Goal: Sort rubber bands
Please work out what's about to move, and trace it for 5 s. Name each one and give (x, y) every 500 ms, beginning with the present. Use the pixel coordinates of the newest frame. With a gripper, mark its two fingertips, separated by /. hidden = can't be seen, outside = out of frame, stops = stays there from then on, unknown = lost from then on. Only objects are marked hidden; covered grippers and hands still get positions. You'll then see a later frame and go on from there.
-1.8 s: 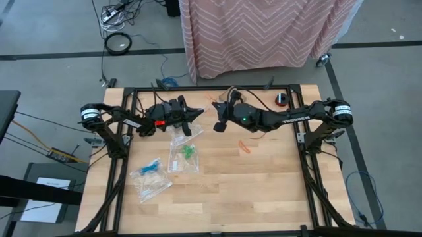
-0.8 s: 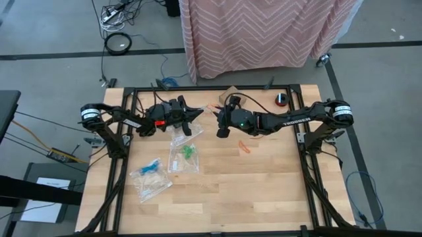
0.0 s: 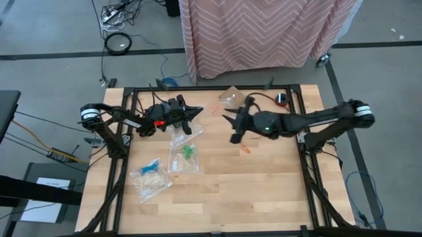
orange rubber band: (216, 109) (216, 110) (217, 110) (217, 110) (217, 110) (216, 110) (214, 110) (210, 115) (208, 118) (211, 116) (213, 114)
orange rubber band: (244, 147) (244, 147) (244, 147) hidden (228, 130) (213, 99) (210, 96) (210, 101) (212, 105) (214, 109) (215, 113)
robot's right gripper: (222, 115)/(224, 110) (245, 143)/(247, 140) (245, 155)/(248, 148) (246, 148)/(246, 148) (230, 133)/(230, 133) (216, 103)/(216, 103) (213, 100)/(213, 100) (213, 105)/(213, 105) (216, 109)/(216, 107) (216, 117)/(216, 115) (221, 107)/(221, 105)

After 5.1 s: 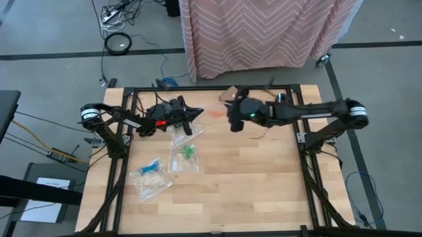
orange rubber band: (216, 114) (220, 118) (225, 122) (224, 120) stops
orange rubber band: (217, 114) (222, 118) (227, 123) (227, 121) stops
robot's right gripper: (224, 105)/(224, 103) (246, 110)/(247, 106) (239, 114)/(241, 105) (240, 117)/(241, 108) (240, 115)/(242, 106) (236, 110)/(237, 104) (237, 105)/(237, 104) (237, 104)/(237, 104) (238, 111)/(240, 103) (232, 107)/(234, 96) (232, 107)/(233, 99)

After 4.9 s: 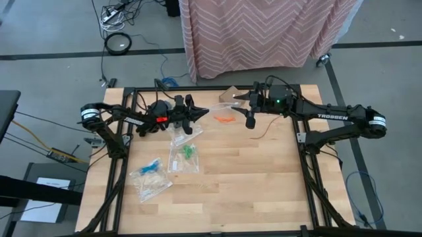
clear zip bag for orange bands: (225, 113) (224, 110) (226, 108) (228, 106) (230, 105) (231, 106) (230, 108) (229, 109) (229, 112) stops
orange rubber band: (224, 119) (225, 115) (227, 113) (231, 111) (234, 110) (234, 112) (231, 114) (230, 114) stops
orange rubber band: (227, 120) (227, 115) (229, 113) (233, 111) (236, 110) (236, 112) (233, 114) (232, 115) stops
robot's left gripper: (208, 110)/(208, 110) (208, 109)/(208, 110) (208, 110)/(208, 112) (208, 105)/(210, 114) (203, 95)/(208, 104) (217, 96)/(217, 108) (224, 96)/(224, 108) (224, 98)/(224, 108) (226, 100)/(226, 110) (226, 103)/(226, 109) (226, 106)/(226, 109)
robot's right gripper: (232, 107)/(233, 98) (232, 103)/(232, 103) (233, 101)/(233, 101) (234, 100)/(234, 100) (234, 100)/(234, 100) (233, 100)/(233, 100) (227, 105)/(227, 105) (226, 105)/(226, 105) (225, 107)/(225, 107) stops

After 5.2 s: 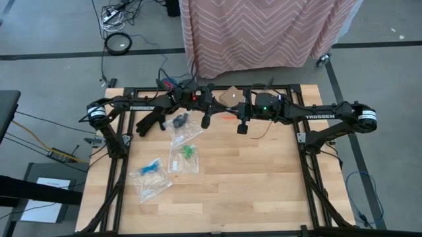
clear zip bag for orange bands: (229, 113) (232, 115) (235, 124) (237, 129) (236, 128) (236, 128) (237, 128) (239, 130) (234, 130) (224, 123) (223, 114)
orange rubber band: (229, 117) (233, 119) (238, 131) (241, 136) (241, 133) (241, 132) (241, 130) (242, 130) (236, 132) (229, 127) (230, 119)
orange rubber band: (231, 118) (234, 120) (239, 132) (242, 137) (242, 134) (242, 133) (243, 132) (243, 131) (238, 133) (230, 128) (231, 120)
robot's left gripper: (227, 109)/(227, 110) (225, 109)/(225, 110) (220, 112)/(220, 112) (217, 114)/(217, 114) (213, 118)/(213, 119) (212, 119)/(212, 120) (212, 120)/(212, 121) (211, 121)/(211, 122) (208, 121)/(207, 122) (197, 119)/(197, 120) (205, 106)/(204, 106)
robot's right gripper: (225, 110)/(225, 110) (225, 111)/(225, 111) (224, 109)/(224, 109) (231, 118)/(231, 117) (236, 143)/(237, 134) (238, 147)/(239, 139) (237, 140)/(239, 135) (232, 139)/(232, 139) (233, 130)/(233, 130) (229, 122)/(229, 122) (232, 106)/(232, 106)

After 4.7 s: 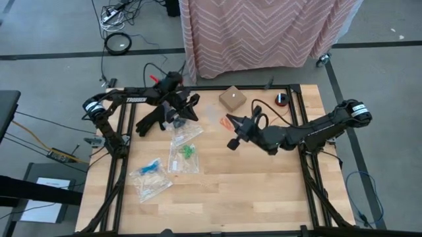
clear zip bag for orange bands: (220, 118) (225, 111) (229, 104) (234, 125) (238, 164) stops
orange rubber band: (226, 123) (232, 116) (237, 109) (243, 129) (245, 166) stops
orange rubber band: (228, 124) (233, 118) (239, 111) (243, 132) (244, 169) stops
robot's left gripper: (197, 120)/(197, 121) (199, 93)/(198, 94) (208, 102)/(208, 102) (211, 99)/(211, 100) (209, 108)/(208, 109) (203, 116)/(202, 117) (203, 118)/(202, 119) (206, 118)/(205, 119) stops
robot's right gripper: (227, 115)/(227, 115) (238, 103)/(238, 103) (241, 97)/(241, 97) (253, 92)/(253, 92) (247, 95)/(247, 95) (237, 159)/(239, 153) (238, 175)/(239, 166) (226, 161)/(227, 154) (225, 159)/(225, 159) stops

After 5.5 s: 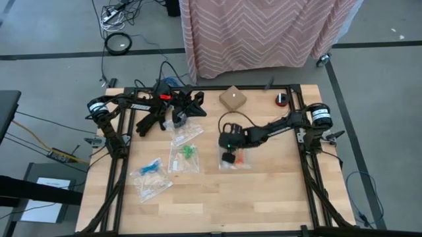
clear zip bag for orange bands: (235, 153) (231, 139) (230, 130) (230, 130) (227, 133) (224, 136) (222, 138) (223, 138) (223, 138) (224, 140) (233, 136)
orange rubber band: (239, 158) (233, 144) (231, 136) (231, 136) (227, 138) (222, 141) (220, 143) (222, 144) (222, 144) (222, 145) (230, 141)
orange rubber band: (237, 161) (231, 146) (229, 137) (230, 137) (227, 140) (222, 143) (222, 145) (224, 145) (224, 145) (224, 147) (232, 143)
robot's left gripper: (206, 115)/(205, 115) (208, 108)/(208, 109) (210, 95)/(209, 95) (199, 97)/(199, 97) (201, 106)/(201, 106) (203, 110)/(203, 110) stops
robot's right gripper: (224, 145)/(224, 145) (229, 125)/(229, 125) (228, 109)/(228, 109) (227, 117)/(227, 117) (240, 125)/(240, 125) (233, 136)/(233, 136) (229, 127)/(229, 127) (231, 120)/(234, 116) (228, 125)/(232, 120) (230, 128)/(230, 128) (240, 121)/(240, 121)

